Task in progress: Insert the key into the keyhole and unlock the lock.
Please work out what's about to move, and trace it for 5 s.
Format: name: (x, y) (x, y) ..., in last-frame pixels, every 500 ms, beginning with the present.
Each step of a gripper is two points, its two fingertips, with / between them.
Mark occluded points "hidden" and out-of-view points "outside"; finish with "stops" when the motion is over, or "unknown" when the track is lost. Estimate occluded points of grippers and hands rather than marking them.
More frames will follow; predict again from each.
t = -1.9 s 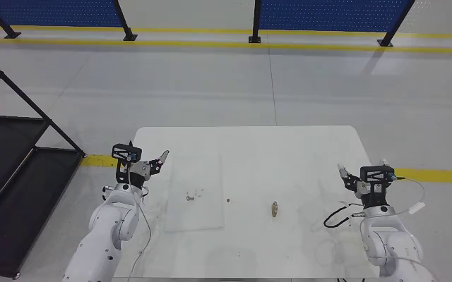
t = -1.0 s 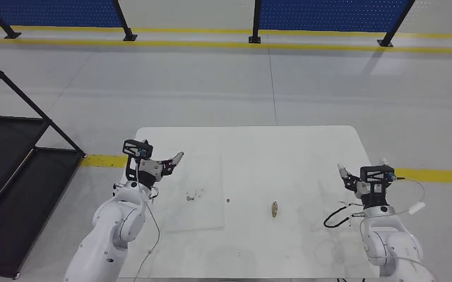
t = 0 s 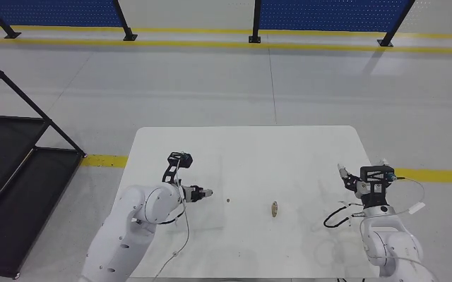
robot's left gripper: (178, 187)/(214, 192) (170, 200)/(207, 198) (171, 198)/(208, 196) (184, 197)/(199, 197) (188, 197)/(193, 197) (191, 197)/(191, 197) (191, 195)/(192, 195) (201, 191)/(201, 191) stops
robot's right gripper: (336, 165)/(384, 162) (336, 165)/(384, 162) (336, 165)/(384, 162) (336, 165)/(384, 162) (336, 165)/(384, 162) (336, 165)/(384, 162) (336, 165)/(384, 162) (336, 165)/(384, 162) (336, 165)/(384, 162) (336, 165)/(384, 162) (312, 166)/(358, 155)

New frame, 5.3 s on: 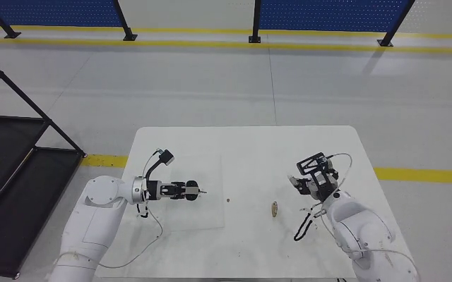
brass padlock: (275, 209) (275, 209) (275, 209) (275, 209) (275, 209) (275, 209) (275, 209) (270, 206) (263, 203) (256, 199) (254, 196)
robot's right gripper: (286, 178)/(326, 159) (264, 200)/(300, 184) (263, 202)/(299, 187) (256, 210)/(294, 198) (253, 217)/(289, 204) (265, 213)/(281, 207) (266, 214)/(280, 209) (272, 212)/(275, 211) (263, 202)/(264, 202) (249, 200)/(250, 200) (248, 199)/(248, 199)

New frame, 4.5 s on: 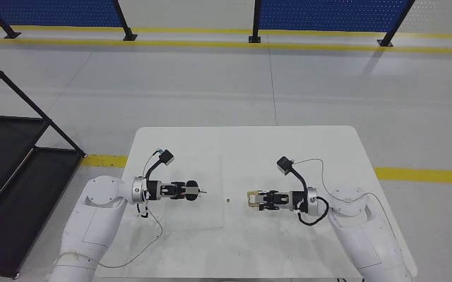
small silver key: (201, 192) (201, 192) (201, 192) (202, 190) (213, 188) (225, 188) (231, 190) (231, 191) (231, 190) (233, 194) (234, 193)
robot's left gripper: (200, 190)/(200, 190) (200, 190)/(200, 190) (200, 190)/(200, 190) (200, 190)/(200, 190) (211, 185)/(211, 185) (226, 189)/(226, 189) (231, 189)/(231, 189) (231, 187)/(231, 187) (230, 189)/(230, 189) (232, 192)/(232, 192) (234, 192)/(234, 191)
robot's right gripper: (249, 200)/(250, 200) (248, 199)/(248, 199) (244, 194)/(244, 194) stops

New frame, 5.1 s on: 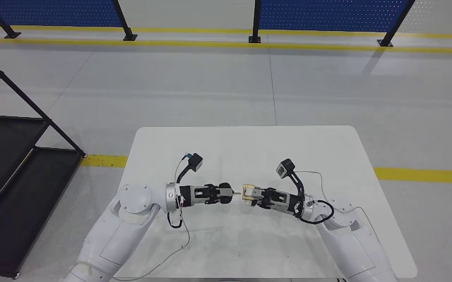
small silver key: (234, 193) (236, 193) (236, 193) (237, 193) (237, 193) (233, 190) (227, 186) (225, 183) (224, 179) (224, 173) (225, 189)
robot's left gripper: (234, 192)/(234, 192) (235, 192)/(235, 192) (236, 192)/(236, 192) (236, 191)/(236, 191) (237, 191)/(237, 191) (228, 185)/(228, 185) (226, 184)/(226, 184) (222, 182)/(222, 183) (224, 181)/(224, 181) (224, 174)/(224, 174) (226, 191)/(226, 191)

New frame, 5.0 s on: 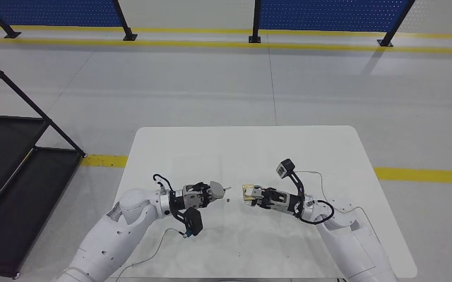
small silver key: (225, 189) (227, 187) (225, 194) (224, 200) (223, 204) (226, 206) (227, 202) (228, 197) stops
robot's left gripper: (226, 191)/(226, 191) (228, 189)/(228, 189) (225, 199)/(225, 199) (224, 200)/(224, 200) (223, 208)/(223, 208) (225, 210)/(225, 209) (225, 204)/(225, 204) (227, 200)/(227, 200) stops
robot's right gripper: (245, 192)/(244, 193) (245, 192)/(244, 193) (245, 192)/(244, 193) (245, 192)/(244, 193) (240, 196)/(240, 196) (239, 199)/(239, 200) (237, 196)/(237, 197) (238, 192)/(238, 192) stops

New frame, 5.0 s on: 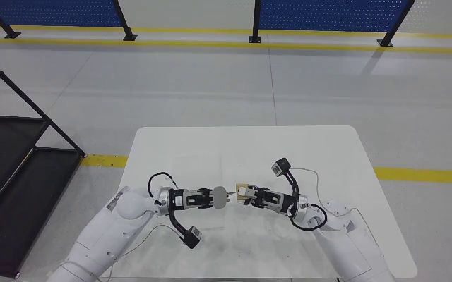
small silver key: (229, 193) (230, 194) (231, 194) (232, 195) (233, 195) (234, 193) (234, 193) stops

